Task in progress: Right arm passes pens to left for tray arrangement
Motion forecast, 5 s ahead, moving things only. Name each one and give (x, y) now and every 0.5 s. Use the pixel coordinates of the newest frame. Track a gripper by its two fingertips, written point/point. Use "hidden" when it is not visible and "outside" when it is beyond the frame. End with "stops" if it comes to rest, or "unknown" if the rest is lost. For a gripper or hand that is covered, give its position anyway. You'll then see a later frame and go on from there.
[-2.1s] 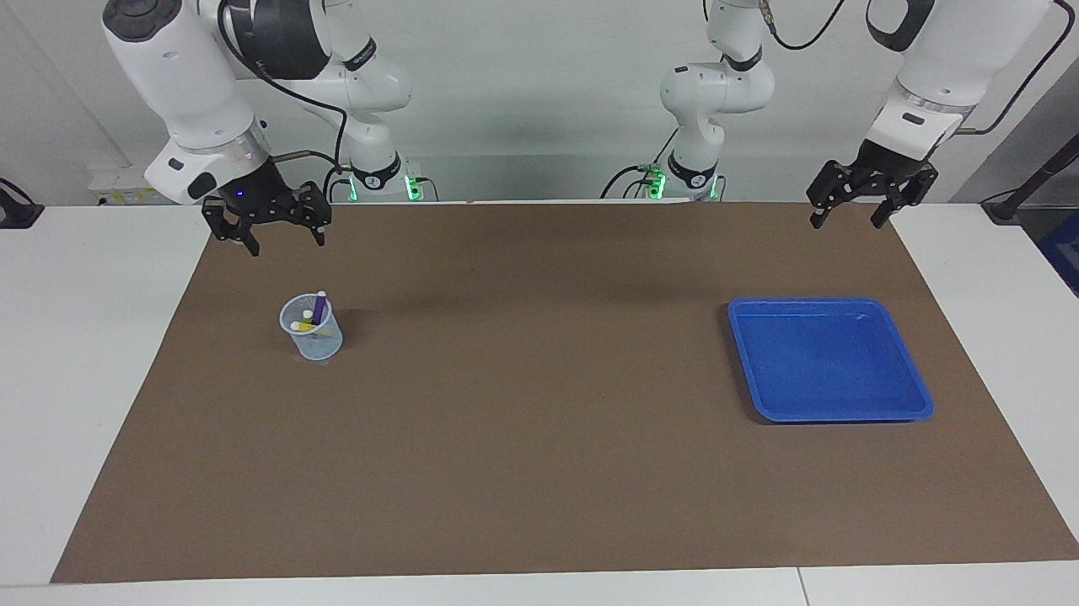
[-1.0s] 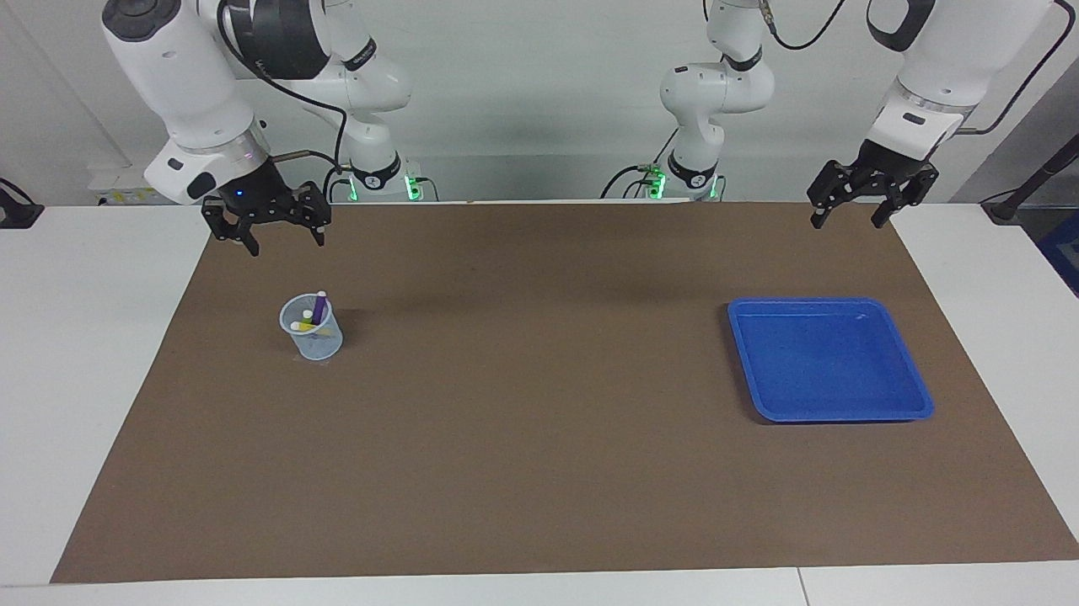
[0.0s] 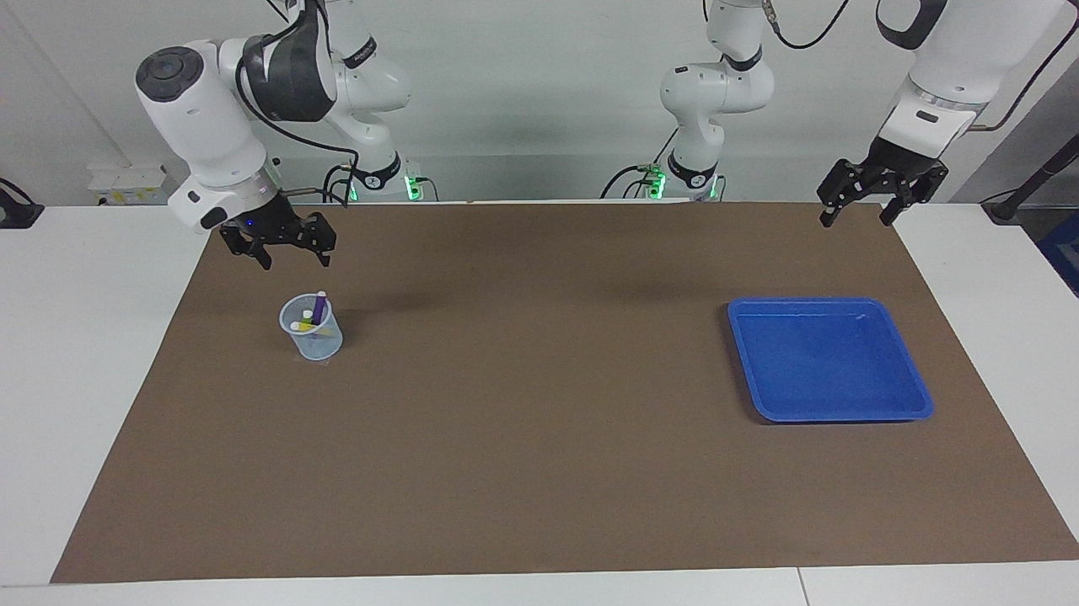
purple pen: (315, 322) (315, 322) (315, 322) (315, 322) (315, 322) (316, 321) (312, 315) (305, 303) (337, 289) (432, 273) (517, 251)
robot's left gripper: (829, 222)/(884, 220) (829, 223)/(884, 220) (829, 223)/(883, 220) (802, 222)/(852, 217) (747, 223)/(774, 208) (725, 237)/(724, 212) (719, 242)/(704, 217) (690, 252)/(678, 227) (689, 252)/(677, 227) (677, 247)/(664, 222) (671, 244)/(653, 216)
robot's right gripper: (272, 264)/(325, 263) (298, 280)/(331, 285) (307, 294)/(331, 299) (313, 298)/(332, 302) (314, 298)/(333, 302) (318, 297)/(327, 299) (309, 289)/(318, 290) (296, 260)/(307, 261) (334, 242)/(343, 242) (410, 238)/(418, 236) (497, 220)/(507, 216)

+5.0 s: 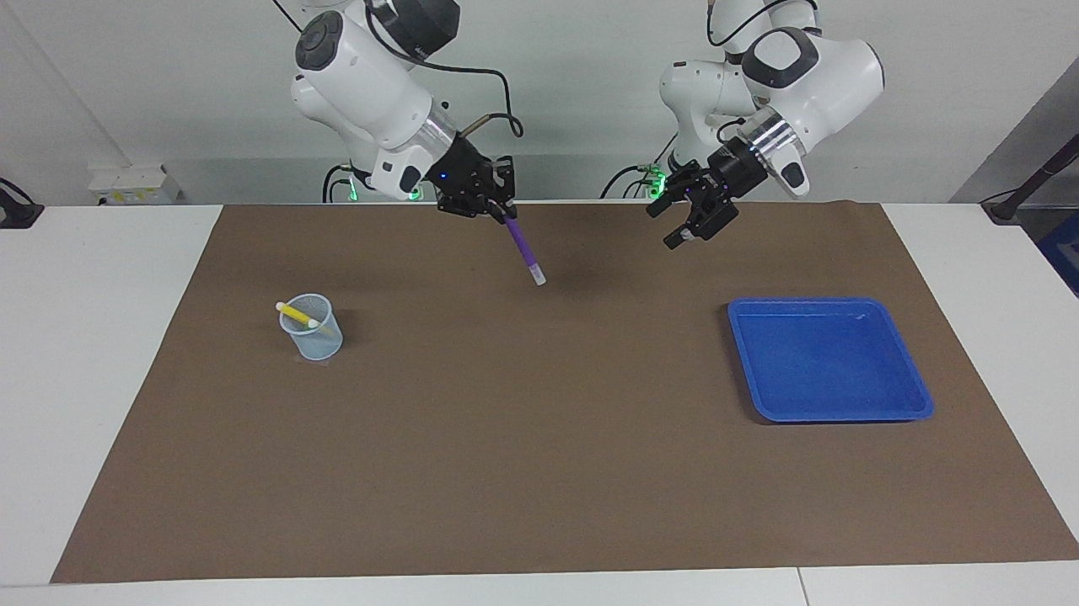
purple pen: (524, 249) (574, 225) (579, 221) (577, 221) (577, 221) (577, 221) (577, 220) (577, 219) (575, 215) (577, 215) (590, 214)
robot's left gripper: (669, 244)/(651, 215) (633, 248)/(617, 219) (604, 256)/(592, 227) (586, 254)/(578, 225) (580, 252)/(574, 225) (590, 245)/(584, 216) (586, 243)/(582, 219) (579, 232)/(578, 225) (577, 229)/(577, 223) (577, 226)/(577, 220) (587, 226)/(589, 220)
robot's right gripper: (503, 218)/(513, 214) (552, 195)/(561, 190) (558, 192)/(567, 186) (556, 192)/(565, 186) (556, 192)/(565, 186) (556, 192)/(565, 186) (555, 193)/(565, 187) (554, 195)/(564, 190) (554, 195)/(563, 189) (547, 199)/(567, 186) (525, 212)/(554, 195)

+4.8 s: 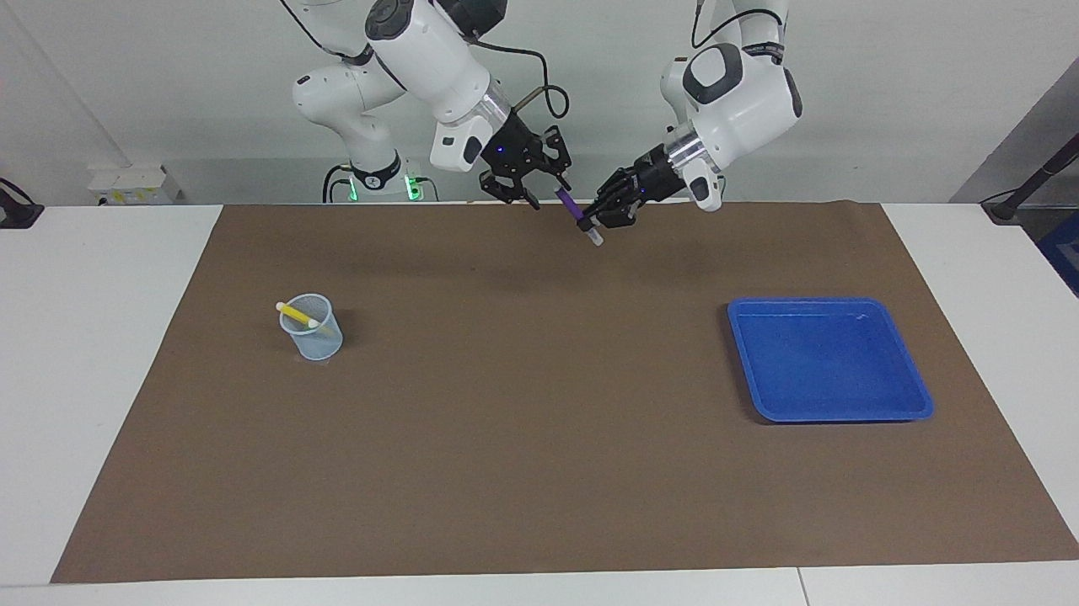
purple pen: (580, 215) (602, 212) (641, 217) (700, 227) (749, 246) (772, 284) (777, 309) (775, 339) (772, 352) stops
green pen: (314, 332) (314, 332) (314, 332) (314, 332) (314, 332) (314, 332) (314, 332) (314, 332) (313, 327) (301, 303) (333, 274)
robot's left gripper: (580, 227)/(580, 221) (602, 224)/(605, 221) (637, 226)/(645, 224) (703, 235)/(712, 235) (750, 247)/(759, 247) (767, 289)/(776, 289) (772, 323)/(781, 322) (771, 351)/(780, 350) (769, 361)/(777, 360) (755, 361)/(790, 358) (755, 361)/(799, 356)
robot's right gripper: (538, 204)/(567, 186) (487, 232)/(518, 215) (368, 257)/(421, 246) (293, 285)/(347, 277) (297, 317)/(333, 313) (294, 323)/(326, 318) (300, 325)/(327, 320) (307, 326)/(322, 323) (299, 323)/(309, 321) (273, 276)/(284, 274) (324, 266)/(335, 264)

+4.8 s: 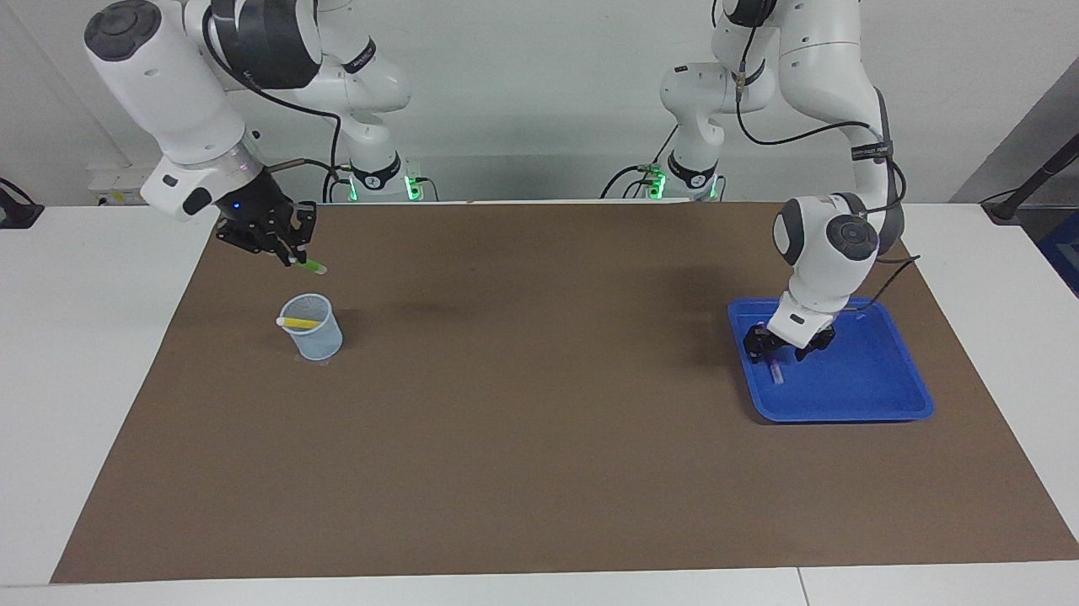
green pen: (308, 264) (386, 295) (462, 316) (527, 322) (571, 318) (587, 311) stops
robot's left gripper: (757, 362)/(799, 359) (759, 345)/(799, 335) (729, 340)/(736, 306) (676, 324)/(668, 281) (628, 302)/(619, 263) (588, 309)/(581, 274) (597, 315)/(587, 285) (605, 326)/(591, 296) (599, 327)/(590, 307) (592, 321)/(589, 315) (592, 321)/(589, 315)
robot's right gripper: (306, 259)/(318, 257) (363, 284)/(373, 283) (430, 303)/(437, 303) (475, 307)/(481, 307) (539, 305)/(544, 305) (559, 293)/(565, 293) stops

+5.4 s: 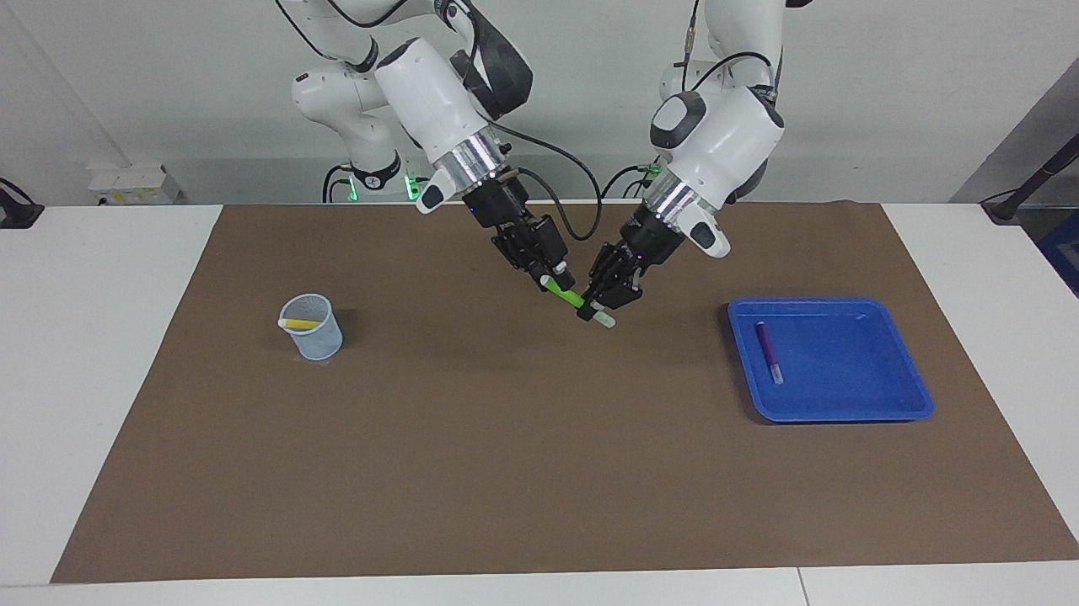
green pen: (578, 301) (580, 295) (641, 276) (721, 272) (805, 271) (829, 301) (831, 317) (818, 345) (813, 350) (820, 353) (825, 353)
robot's left gripper: (584, 317)/(582, 311) (581, 311)/(581, 305) (635, 290)/(640, 287) (736, 282)/(744, 280) (802, 283)/(811, 282) (826, 311)/(836, 310) (825, 345)/(833, 345) (815, 359)/(823, 358) (808, 361)/(817, 361) (797, 361)/(834, 360) (797, 362)/(838, 360)
robot's right gripper: (551, 289)/(568, 288) (488, 292)/(528, 294) (414, 280)/(460, 288) (357, 282)/(408, 285) (293, 291)/(347, 285) (274, 294)/(319, 285) (277, 299)/(310, 293) (264, 295)/(295, 297) (277, 307)/(298, 316) (271, 313)/(290, 323) (276, 319)/(291, 328)

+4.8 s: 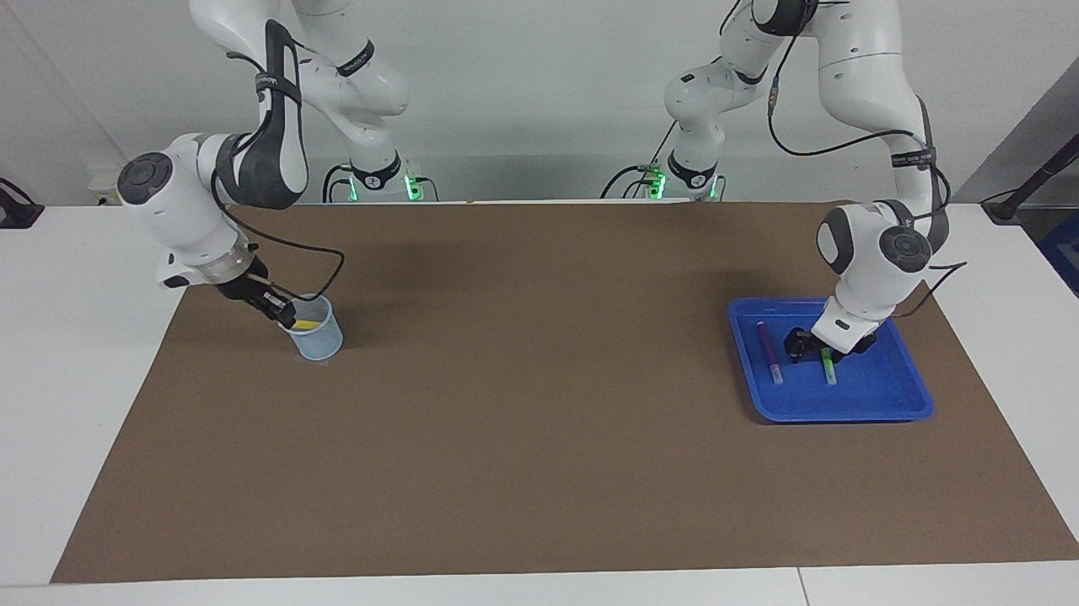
yellow pen: (305, 325) (308, 326) (308, 322) (316, 297) (365, 267) (446, 264) (530, 271) (572, 272) (592, 259) stops
robot's left gripper: (796, 361)/(836, 360) (804, 362)/(850, 360) (801, 355)/(847, 352) (764, 341)/(802, 330) (731, 315)/(755, 293) (722, 296)/(724, 264) (678, 290)/(668, 252) (631, 280)/(623, 242) (603, 279)/(597, 242) (584, 279)/(580, 248) (585, 277)/(581, 251)
robot's right gripper: (275, 318)/(290, 326) (278, 321)/(290, 327) (281, 319)/(288, 323) (287, 285)/(295, 288) (344, 251)/(354, 252) (422, 247)/(428, 250) (512, 255)/(515, 259) (556, 244)/(559, 247) stops

